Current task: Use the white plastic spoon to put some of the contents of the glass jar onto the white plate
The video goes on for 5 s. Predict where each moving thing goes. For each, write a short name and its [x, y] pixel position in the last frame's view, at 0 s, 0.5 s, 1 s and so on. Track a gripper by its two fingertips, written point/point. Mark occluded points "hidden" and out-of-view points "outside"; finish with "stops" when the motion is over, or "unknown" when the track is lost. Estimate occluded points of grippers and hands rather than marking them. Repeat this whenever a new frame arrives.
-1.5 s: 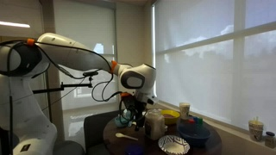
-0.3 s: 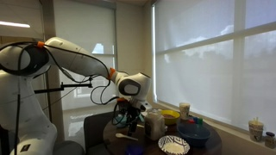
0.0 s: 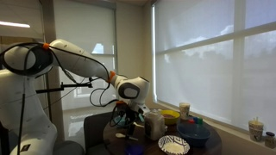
white plastic spoon: [126, 136] [126, 137] [126, 138] [126, 139] [126, 138] [126, 138] [127, 138] [131, 126] [133, 123] [139, 119] [149, 108]
gripper: [127, 138]/[125, 129] [127, 142]/[126, 134] [127, 141]/[127, 138] [127, 141]/[127, 137] [129, 142]/[129, 134] [129, 142]/[129, 138] [130, 139]/[130, 138] [137, 123]/[136, 122] [136, 124]/[136, 123] [144, 118]/[144, 117] [153, 106]/[153, 106]

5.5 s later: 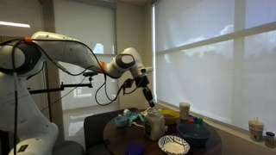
white plastic spoon: [149, 108] [154, 108] [159, 108] [162, 108] [161, 110] [160, 111] stops
gripper: [153, 106]/[153, 106] [160, 104]/[159, 104] [164, 103]/[163, 103] [164, 106]/[163, 105] [163, 107]/[163, 106] [162, 108]/[162, 108] [159, 110]/[159, 109] stops

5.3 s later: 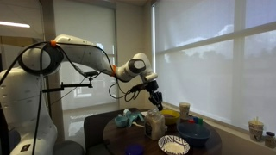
white plastic spoon: [158, 111] [158, 110] [158, 109] [160, 108] [163, 108] [168, 110] [174, 117] [180, 125] [185, 126] [186, 123] [186, 117]
gripper: [161, 110]/[162, 110] [161, 109]/[162, 108] [161, 108]/[162, 107] [163, 108]/[164, 107] [166, 106]/[167, 106] [170, 111]/[171, 110] [176, 117]/[177, 116] [182, 127]/[183, 126] [188, 128]/[189, 126] [188, 123]/[189, 121] [188, 116]/[189, 115]

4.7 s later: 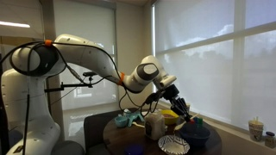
white plastic spoon: [186, 122] [186, 115] [186, 109] [184, 103] [184, 101] [179, 103] [170, 109] [155, 115] [143, 120] [136, 127] [134, 131]
gripper: [189, 121]/[190, 120] [188, 113]/[188, 112] [187, 105]/[187, 105] [186, 99]/[186, 99] [186, 97]/[186, 97] [183, 99]/[183, 99] [173, 108]/[174, 107] [158, 115]/[159, 114] [145, 121]/[146, 120] [136, 128]/[137, 128] [136, 132]/[137, 131]

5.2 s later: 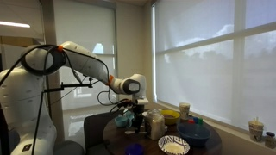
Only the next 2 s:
gripper: [137, 133]/[138, 132] [136, 135]/[138, 133] [135, 129]/[140, 125] [135, 113]/[138, 109] [138, 103]/[138, 100]

